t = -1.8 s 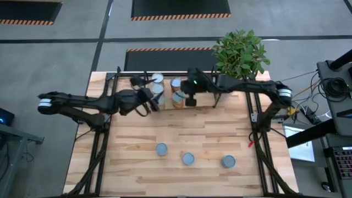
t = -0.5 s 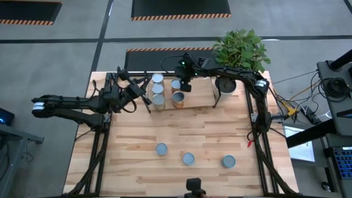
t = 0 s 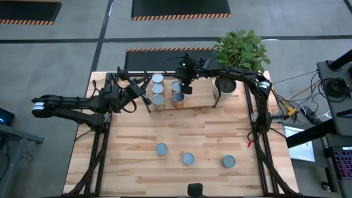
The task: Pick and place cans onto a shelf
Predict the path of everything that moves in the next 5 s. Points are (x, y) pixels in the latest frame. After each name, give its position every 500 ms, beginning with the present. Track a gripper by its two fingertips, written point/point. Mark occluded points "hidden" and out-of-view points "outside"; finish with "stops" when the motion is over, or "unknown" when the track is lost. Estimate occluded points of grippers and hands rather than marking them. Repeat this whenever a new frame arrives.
robot's left gripper: (151, 76)/(151, 76) (151, 76)/(152, 77) (151, 77)/(152, 77) (152, 78)/(152, 78) (156, 103)/(156, 104) (156, 111)/(156, 112) stops
robot's right gripper: (180, 79)/(180, 79) (178, 85)/(178, 85) (182, 103)/(182, 103) (181, 128)/(181, 128) (180, 142)/(180, 142) (189, 157)/(189, 157) (190, 158)/(189, 157) (188, 163)/(186, 155) (171, 159)/(169, 147) (166, 156)/(164, 143) (165, 155)/(164, 142)

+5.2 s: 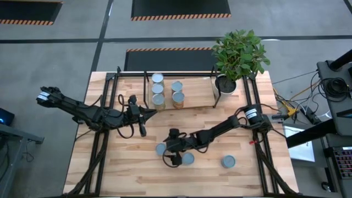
short orange-label can: (162, 149) (161, 151) (166, 141) (196, 109) (195, 102) stops
robot's right gripper: (164, 156)/(163, 143) (163, 156)/(162, 146) (168, 146)/(168, 136) (193, 115)/(199, 107) (192, 105)/(198, 99) (192, 104)/(199, 99) (191, 103)/(199, 98) (189, 102)/(198, 97) stops

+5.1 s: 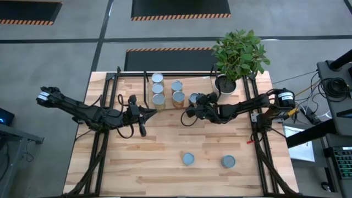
short orange-label can: (194, 100) (194, 100) (194, 100) (195, 100) (196, 99) (197, 97) (197, 95) (197, 94) stops
robot's right gripper: (188, 99)/(197, 94) (191, 100)/(197, 93) (196, 97)/(196, 97) (192, 99)/(192, 99) (194, 102)/(194, 102) (193, 95)/(193, 95) (199, 95)/(199, 95) (194, 95)/(194, 95) (196, 91)/(196, 91) (199, 92)/(199, 92) (195, 92)/(195, 92)

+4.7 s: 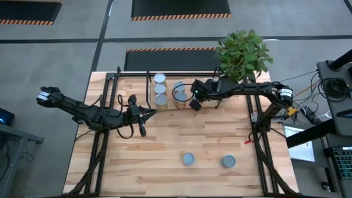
short pink-label can: (228, 161) (228, 161) (228, 161) (228, 161) (228, 161) (228, 161) (228, 161) (228, 161) (228, 161) hidden (221, 151)
robot's right gripper: (197, 94)/(197, 94) (196, 93)/(196, 93) (194, 92)/(194, 92) (193, 88)/(193, 88) (196, 95)/(196, 95) (220, 151)/(220, 151) (234, 158)/(234, 157) (228, 164)/(235, 157) (226, 169)/(236, 160) (226, 168)/(233, 160) (216, 157)/(224, 149)

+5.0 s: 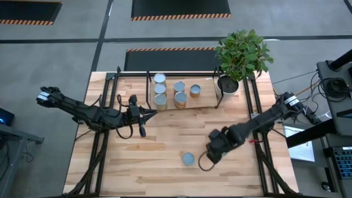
short pink-label can: (221, 151) hidden (201, 102) (199, 101) stops
robot's right gripper: (216, 157)/(224, 149) (201, 122)/(207, 114) (200, 110)/(204, 101) (197, 108)/(200, 98) (195, 105)/(199, 95) (196, 102)/(200, 92) (198, 98)/(198, 97) (195, 98)/(196, 98) (195, 98)/(195, 98) (194, 118)/(194, 117) (192, 156)/(192, 153)

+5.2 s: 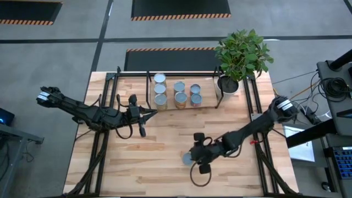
robot's right gripper: (190, 159)/(189, 153) (192, 166)/(189, 152) (190, 168)/(188, 155) (192, 163)/(190, 153) (207, 120)/(208, 110) (208, 110)/(209, 100) (208, 106)/(209, 95) (207, 105)/(207, 95) (206, 94)/(206, 94) (207, 97)/(207, 96) (210, 99)/(210, 99)

